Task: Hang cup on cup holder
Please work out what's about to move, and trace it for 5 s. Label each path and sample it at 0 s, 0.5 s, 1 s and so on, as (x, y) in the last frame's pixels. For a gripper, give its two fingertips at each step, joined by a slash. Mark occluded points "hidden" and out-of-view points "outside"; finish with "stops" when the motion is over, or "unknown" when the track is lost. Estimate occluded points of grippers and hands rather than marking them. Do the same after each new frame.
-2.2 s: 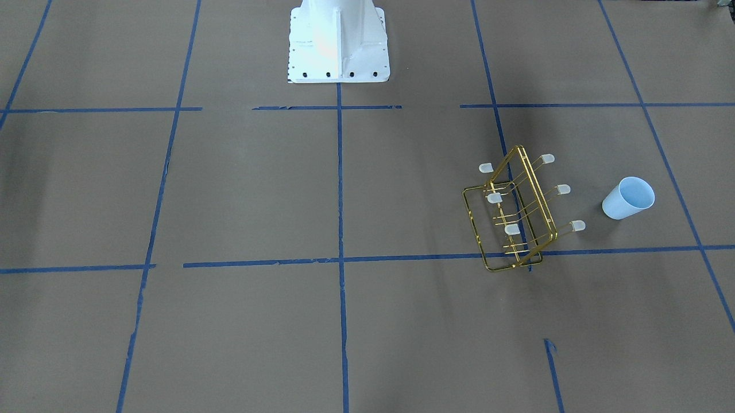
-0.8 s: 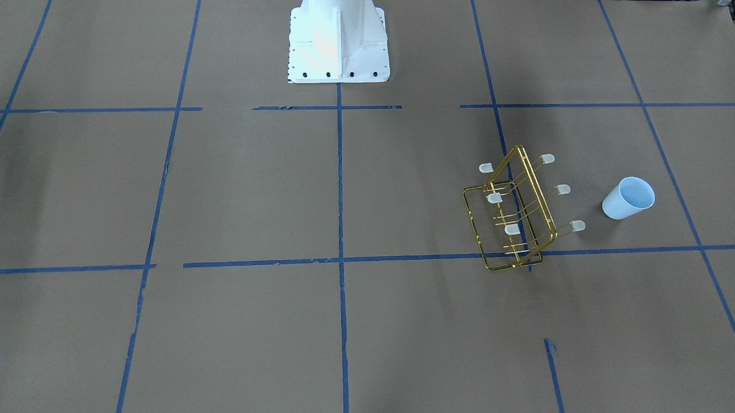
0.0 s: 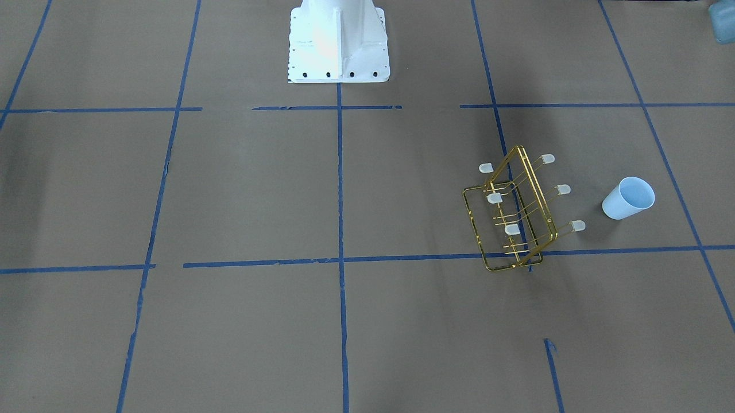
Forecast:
robot's left gripper: outside outside outside/(729, 152) outside/(705, 145) (711, 142)/(662, 141) (680, 149)/(638, 150) (642, 158)/(604, 158) (638, 163)/(600, 163) (641, 174)/(603, 175) (640, 184)/(604, 186) (642, 190)/(606, 192)

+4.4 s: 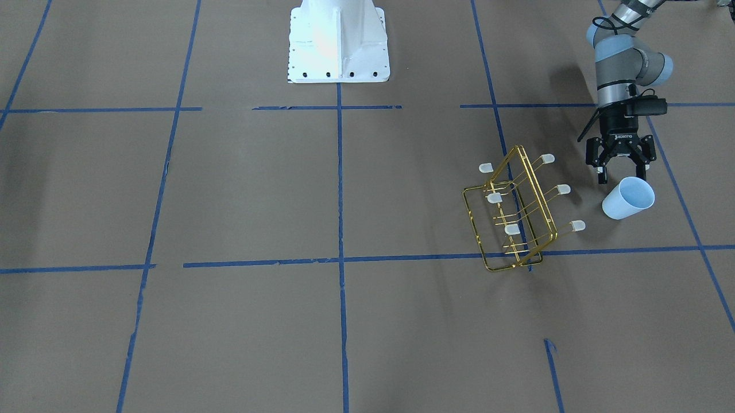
light blue cup: (628, 198) (628, 198) (628, 198) (628, 198) (628, 198) (628, 198) (631, 182) (635, 160) (628, 146) (620, 134) (605, 128)
robot's left gripper: (640, 182)/(603, 184) (642, 189)/(605, 191) (645, 195)/(609, 198) (642, 203)/(607, 206) (643, 208)/(610, 212) (640, 210)/(612, 213) (646, 191)/(611, 194) (658, 170)/(620, 178) (649, 157)/(616, 169) (633, 129)/(612, 149) (614, 116)/(609, 137)

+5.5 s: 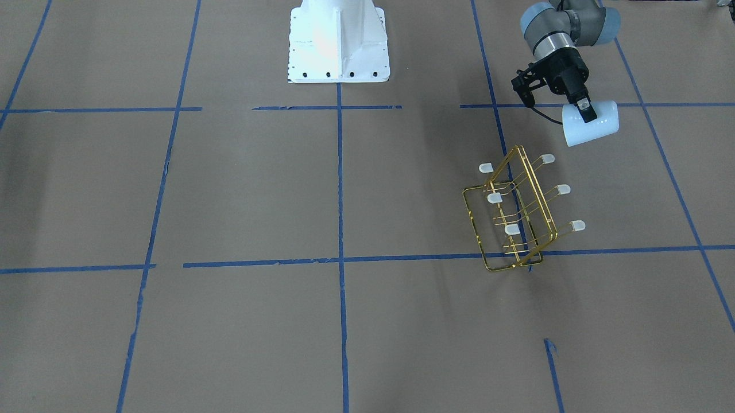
light blue cup: (590, 123) (584, 125) (578, 127) (574, 130) (572, 133) (572, 136) (572, 140) (567, 143) (562, 147) (556, 154) (549, 161)
robot's left gripper: (591, 122)/(598, 137) (576, 125)/(587, 138) (571, 128)/(585, 140) (571, 131)/(588, 140) (565, 135)/(585, 143) (567, 137)/(588, 144) (566, 143)/(587, 149) (557, 149)/(579, 154) (554, 152)/(578, 155) (548, 152)/(576, 155) (545, 149)/(577, 154)

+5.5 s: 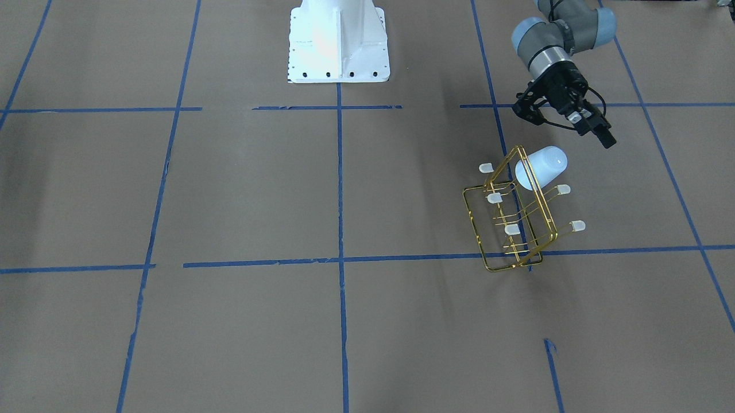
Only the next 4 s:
robot's left gripper: (584, 134)/(609, 146) (668, 134)/(649, 156) (683, 160)/(632, 168) (695, 190)/(640, 182) (719, 195)/(674, 186) outside/(700, 197) outside/(704, 192) outside/(719, 182) outside

